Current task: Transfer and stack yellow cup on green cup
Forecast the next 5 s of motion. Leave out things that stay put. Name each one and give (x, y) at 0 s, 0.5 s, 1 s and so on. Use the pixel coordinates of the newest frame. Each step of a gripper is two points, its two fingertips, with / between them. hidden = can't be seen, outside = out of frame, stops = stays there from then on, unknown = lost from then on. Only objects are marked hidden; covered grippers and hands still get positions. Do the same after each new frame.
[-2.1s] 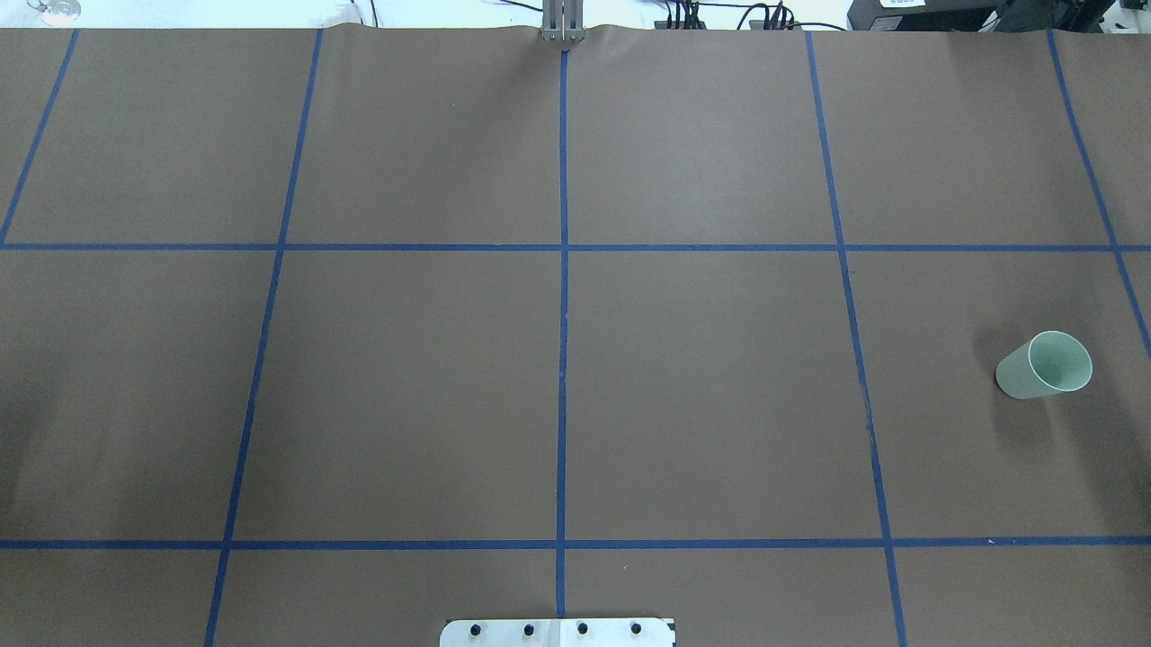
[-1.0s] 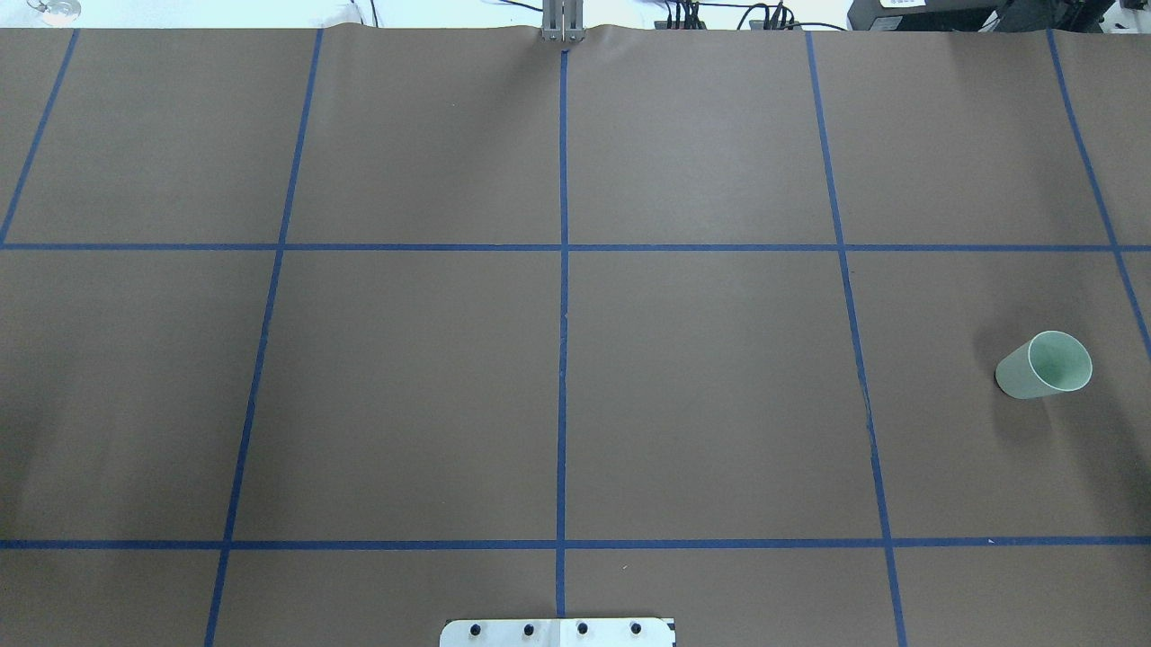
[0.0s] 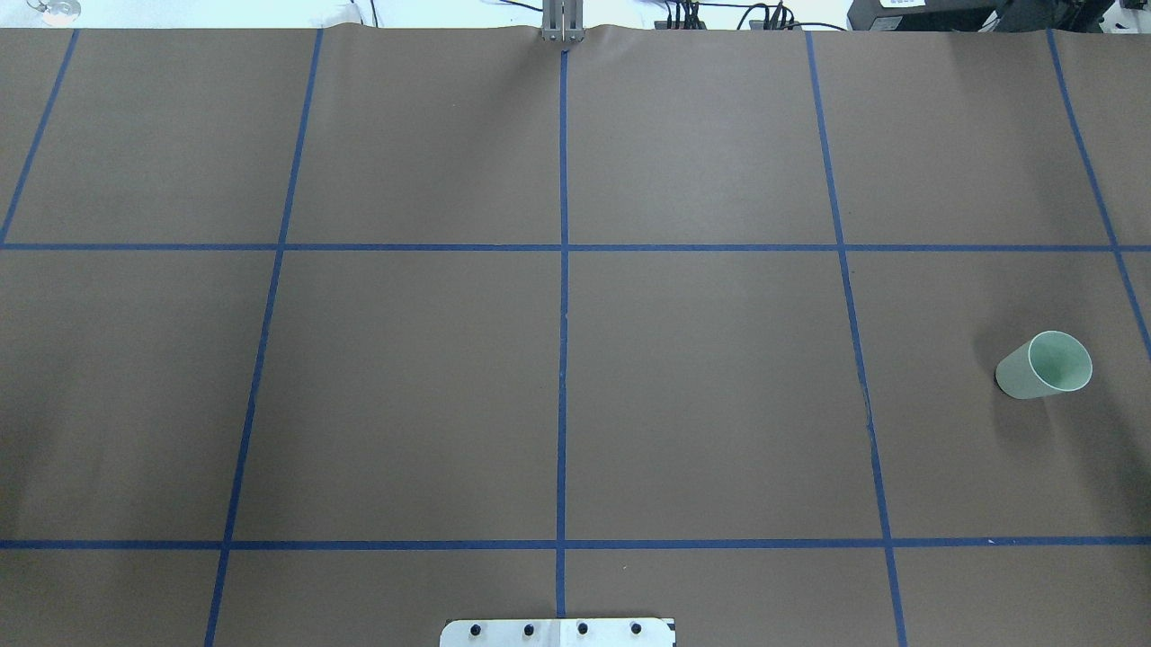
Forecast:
yellow cup: hidden hidden hidden hidden hidden hidden hidden (119, 189) (224, 217) (345, 249) (421, 274)
robot's left gripper: outside outside outside outside outside outside outside (63, 155)/(108, 178) (239, 203)/(265, 249) (358, 220)/(376, 273) (434, 257)/(449, 314)
robot's right gripper: outside outside outside outside outside outside outside outside outside (1043, 171)/(1091, 146) (812, 162)/(868, 151)

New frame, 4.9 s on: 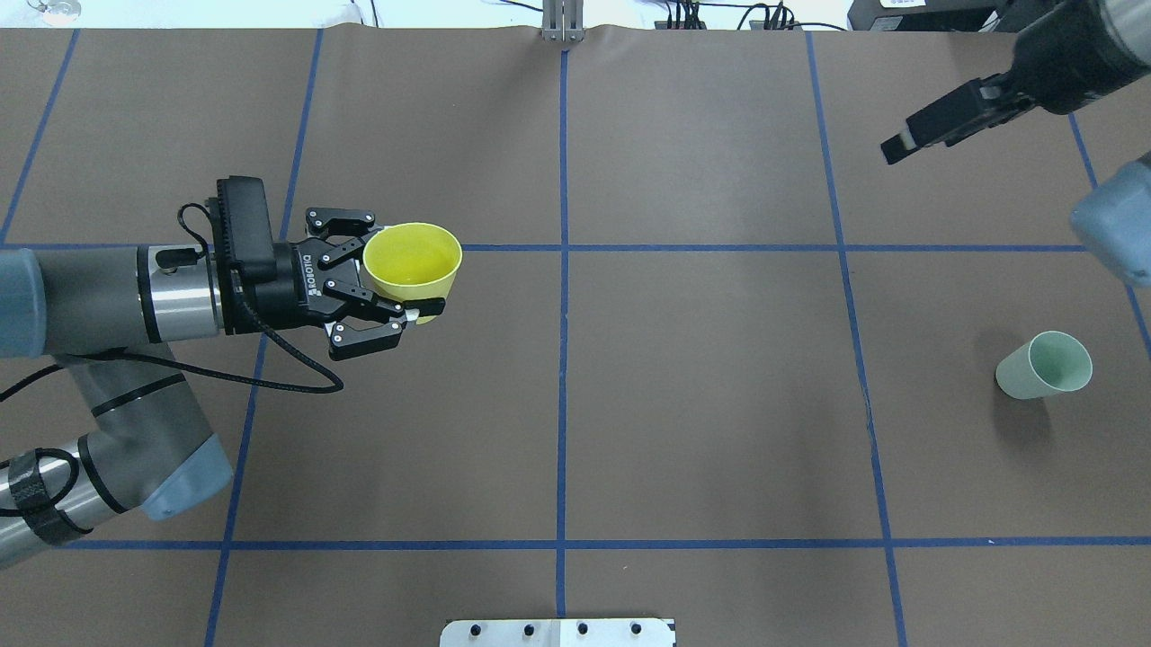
yellow cup: (414, 268) (438, 290) (456, 308) (469, 322) (469, 322) (469, 322) (469, 322) (479, 318) (520, 298) (614, 218) (724, 150)
robot's left gripper: (421, 248)/(437, 304) (446, 269)/(459, 327) (464, 288)/(479, 347) (477, 301)/(493, 360) (478, 300)/(494, 360) (478, 300)/(494, 360) (477, 300)/(493, 361) (475, 293)/(493, 362) (464, 282)/(488, 362) (460, 268)/(488, 345) (429, 230)/(468, 299)
robot's right gripper: (882, 158)/(934, 143) (656, 196)/(725, 193) (518, 252)/(603, 259) (472, 280)/(562, 290) (462, 302)/(549, 308) (469, 326)/(543, 328) (486, 332)/(517, 333) (498, 329)/(504, 330) (542, 305)/(546, 306) (635, 229)/(638, 230) (748, 157)/(751, 157)

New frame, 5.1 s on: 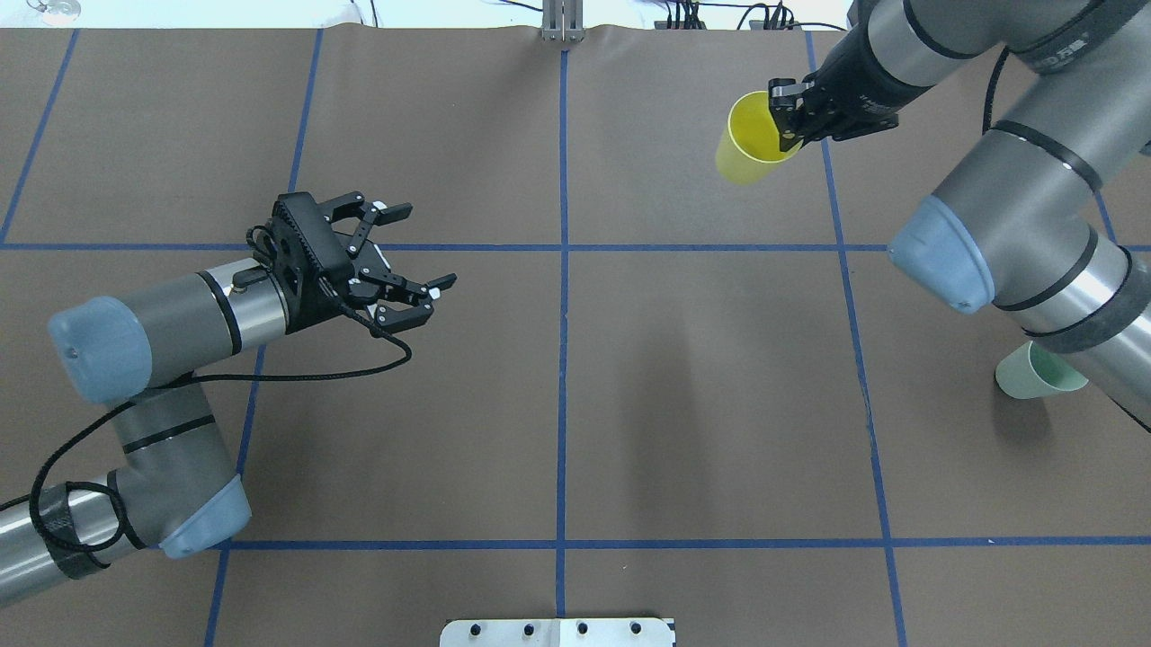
yellow cup: (757, 137) (851, 133) (935, 140) (1036, 162) (1081, 202) (1108, 270) (1112, 321) (1106, 343) (1102, 348) (1097, 346) (1091, 343)
robot's left gripper: (404, 216)/(445, 282) (256, 193)/(305, 249) (89, 201)/(147, 251) outside outside outside outside stops
robot's right gripper: (777, 149)/(780, 149) (874, 140)/(877, 140) (952, 144)/(955, 143) (1047, 163)/(1050, 163) (1099, 204)/(1101, 204) (1123, 271)/(1125, 270) (1125, 329)/(1128, 328) (1116, 342)/(1118, 341) (1112, 346)/(1114, 345) (1107, 348)/(1110, 347) (1101, 341)/(1103, 340)

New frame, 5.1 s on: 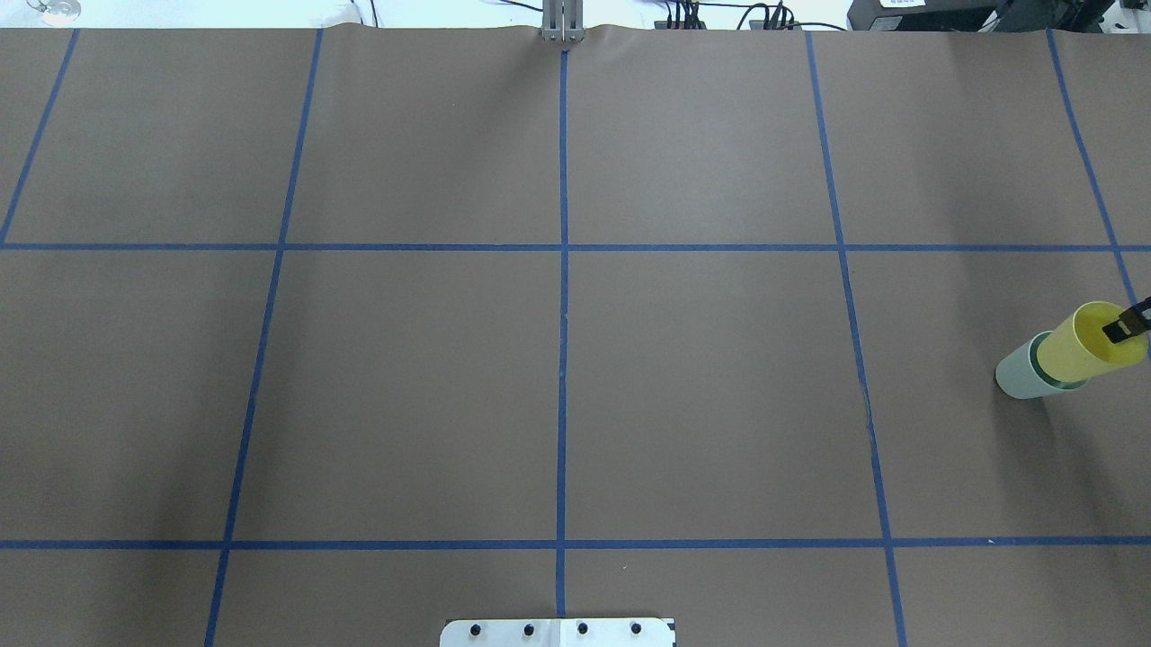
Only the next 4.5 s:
yellow cup: (1090, 341) (1056, 361) stops
robot's right gripper: (1099, 340)/(1101, 339) (1087, 344)/(1109, 334) (1083, 332)/(1135, 310) outside outside outside outside stops

